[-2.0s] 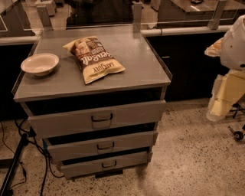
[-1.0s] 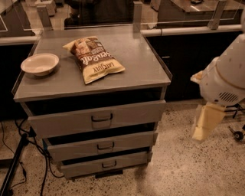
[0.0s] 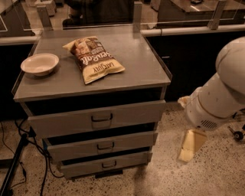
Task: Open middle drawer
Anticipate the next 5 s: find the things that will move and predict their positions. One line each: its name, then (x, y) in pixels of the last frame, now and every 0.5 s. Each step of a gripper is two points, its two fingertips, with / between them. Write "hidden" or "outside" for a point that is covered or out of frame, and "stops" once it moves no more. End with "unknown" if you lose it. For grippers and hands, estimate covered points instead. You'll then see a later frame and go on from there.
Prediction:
robot gripper: (178, 101)/(183, 162) (164, 114)/(167, 173) (157, 120)/(160, 177) (152, 127)/(154, 182) (146, 139)/(147, 192) (139, 142)/(139, 192) (133, 138)/(133, 182) (132, 140)/(131, 183) (128, 144)/(125, 186) (125, 140)/(120, 180) (126, 139)/(120, 177)

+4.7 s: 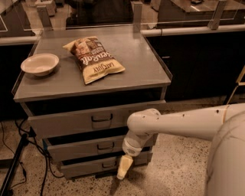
robot gripper: (125, 139)/(120, 178) (126, 138)/(120, 177) (127, 136)/(119, 174) (127, 134)/(118, 171) (126, 134)/(118, 171) (123, 132)/(115, 169) (121, 131)/(114, 167) (122, 132)/(114, 169) stops

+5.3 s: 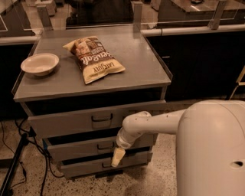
gray drawer with black handle: (103, 142) (103, 142) (103, 143) (103, 143) (103, 143) (103, 143) (103, 143) (103, 145) (103, 147) (104, 153) (104, 157)
robot gripper: (120, 132)/(114, 166) (119, 134)/(114, 169) (119, 138)/(115, 173) (119, 140)/(115, 175) (119, 134)/(115, 168) (119, 130)/(114, 163) (116, 132)/(113, 164) (117, 138)/(113, 170) (117, 140)/(114, 172) (129, 149)/(124, 187) (132, 149)/(126, 189)

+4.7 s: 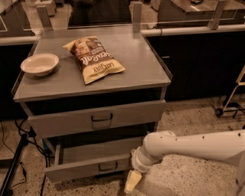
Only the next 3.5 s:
gray drawer with black handle: (104, 155) (104, 157) (104, 158) (104, 158) (104, 159) (105, 161) (105, 163) (105, 167)
robot gripper: (133, 152)/(127, 192) (131, 148)/(125, 188) (127, 146)/(122, 184) (125, 149)/(120, 186) (126, 154)/(123, 191) (129, 157)/(125, 193) (134, 161)/(130, 194) (139, 165)/(135, 194)

